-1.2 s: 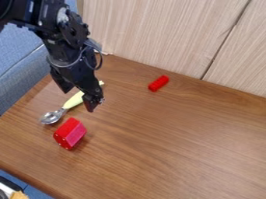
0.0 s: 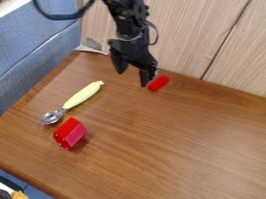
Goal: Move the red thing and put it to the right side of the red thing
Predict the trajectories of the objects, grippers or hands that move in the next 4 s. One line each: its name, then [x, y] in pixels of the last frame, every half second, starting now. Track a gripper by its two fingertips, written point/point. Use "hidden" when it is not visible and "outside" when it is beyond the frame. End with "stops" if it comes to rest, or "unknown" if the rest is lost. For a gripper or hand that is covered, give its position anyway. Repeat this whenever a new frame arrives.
small red rectangular block: [158, 83] [158, 83] [158, 83] [157, 80] [147, 84] [127, 112] [108, 139] [106, 147] [105, 155]
black robot gripper: [121, 74]/[144, 86] [138, 78]/[158, 89] [148, 84]/[163, 91] [150, 82]/[160, 87] [138, 86]/[148, 92] [118, 115]/[126, 122] [97, 143]/[104, 151] [96, 150]/[103, 158] [95, 157]/[102, 165]

